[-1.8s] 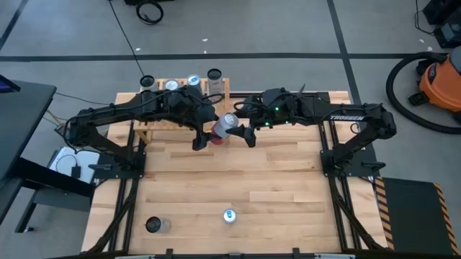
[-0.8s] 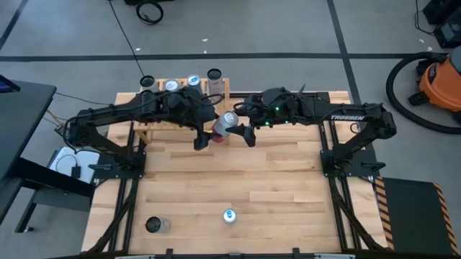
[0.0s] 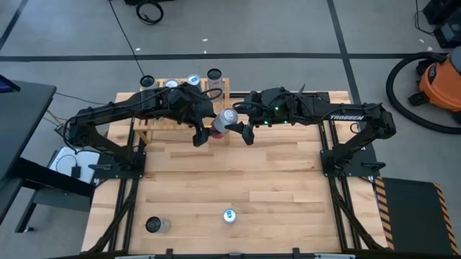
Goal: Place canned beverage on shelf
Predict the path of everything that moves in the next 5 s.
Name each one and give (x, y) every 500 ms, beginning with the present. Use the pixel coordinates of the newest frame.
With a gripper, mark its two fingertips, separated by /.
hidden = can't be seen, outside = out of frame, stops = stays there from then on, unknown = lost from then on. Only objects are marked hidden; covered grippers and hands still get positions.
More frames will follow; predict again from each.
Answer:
pink and silver can: (224, 124) (224, 123) (225, 121) (224, 124) (224, 126) (224, 127) (225, 130) (225, 130) (241, 138) (270, 155) (282, 163)
robot's left gripper: (216, 116)/(219, 132) (219, 114)/(222, 130) (221, 113)/(224, 128) (222, 117)/(224, 132) (222, 118)/(225, 132) (222, 118)/(225, 132) (223, 121)/(225, 135) (224, 123)/(225, 136) (224, 123)/(224, 135) (223, 126)/(224, 134) (222, 128)/(222, 135)
robot's right gripper: (225, 127)/(229, 114) (225, 127)/(229, 113) (225, 124)/(229, 111) (225, 127)/(227, 113) (224, 128)/(226, 114) (225, 129)/(226, 115) (225, 133)/(226, 118) (225, 133)/(225, 119) (224, 134)/(225, 117) (228, 136)/(229, 123) (245, 140)/(247, 129)

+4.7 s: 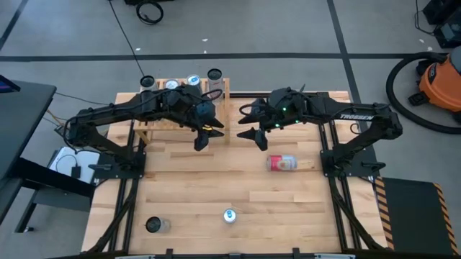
robot's right gripper: (237, 136)/(238, 125) (246, 143)/(248, 131) (247, 151)/(247, 134) (250, 160)/(247, 143) (267, 160)/(269, 141) (279, 166)/(282, 149) (287, 170)/(290, 153) (287, 173)/(289, 156) (287, 170)/(291, 157) (289, 170)/(294, 158) (293, 163)/(297, 150)

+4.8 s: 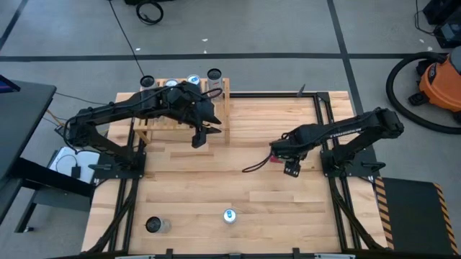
pink and silver can: (282, 156) (277, 156) (272, 156) (268, 156) (268, 157) (268, 157) (268, 157) (269, 157) (269, 158) (266, 157) (263, 156)
robot's left gripper: (220, 124)/(220, 131) (219, 124)/(219, 131) (219, 124)/(219, 132) (222, 122)/(222, 129) (230, 112)/(231, 120) (230, 109)/(231, 116) (226, 108)/(230, 122) (224, 110)/(230, 125) (225, 106)/(232, 120) (226, 116)/(234, 128) (232, 141)/(237, 154)
robot's right gripper: (291, 166)/(296, 154) (290, 163)/(294, 149) (281, 165)/(283, 151) (277, 166)/(279, 153) (277, 167)/(279, 153) (277, 167)/(278, 153) (277, 165)/(278, 151) (278, 164)/(279, 150) (279, 165)/(280, 151) (279, 166)/(280, 152) (274, 165)/(275, 150)

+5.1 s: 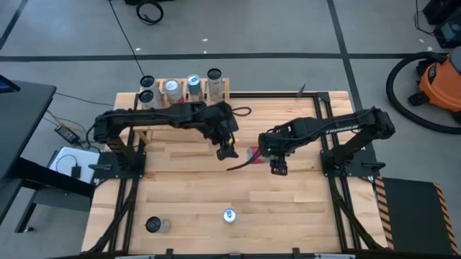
pink and silver can: (262, 155) (254, 158) (256, 163) (255, 168) (252, 172) (249, 174) (248, 174) (248, 174) (247, 175) (245, 177) (243, 177)
robot's left gripper: (233, 143)/(237, 157) (244, 144)/(246, 161) (252, 148)/(253, 165) (250, 156)/(252, 172) (247, 164)/(249, 179) (245, 170)/(247, 184) (244, 170)/(246, 184) (243, 172)/(245, 185) (243, 174)/(244, 185) (242, 176)/(243, 187) (239, 178)/(240, 189)
robot's right gripper: (272, 164)/(273, 150) (266, 169)/(267, 155) (266, 173)/(266, 159) (269, 177)/(268, 163) (266, 180)/(265, 166) (261, 181)/(258, 166) (259, 177)/(256, 163) (259, 178)/(255, 163) (260, 181)/(256, 165) (257, 183)/(253, 167) (251, 182)/(248, 166)

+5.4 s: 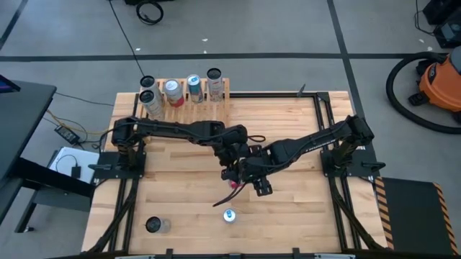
pink and silver can: (241, 176) (241, 175) (241, 173) (241, 172) (241, 171) (241, 170) (240, 169) stops
robot's left gripper: (239, 178)/(239, 188) (239, 175)/(239, 186) (239, 172)/(240, 184) (240, 167)/(241, 180) (240, 164)/(241, 176) stops

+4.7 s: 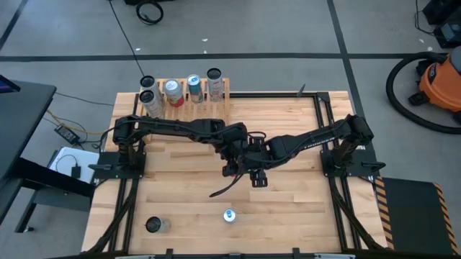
pink and silver can: (239, 166) (239, 166) (238, 166) (237, 167) (237, 168) (237, 169) (238, 170) (239, 172) (241, 170) (241, 160) (229, 144)
robot's left gripper: (240, 161)/(241, 173) (240, 162)/(241, 174) (239, 163)/(240, 175) (239, 169)/(236, 181) (239, 172)/(236, 182) (239, 172)/(235, 182) (240, 171)/(236, 181) (239, 172)/(235, 182) (239, 169)/(236, 179) (239, 157)/(238, 170) (227, 144)/(230, 157)
robot's right gripper: (249, 171)/(248, 155) (249, 170)/(248, 154) (248, 170)/(247, 154) (247, 173)/(246, 156) (246, 173)/(245, 157) (246, 175)/(245, 158) (250, 175)/(248, 158) (255, 172)/(253, 155) (263, 158)/(263, 140) (269, 148)/(270, 129) (270, 147)/(270, 128)

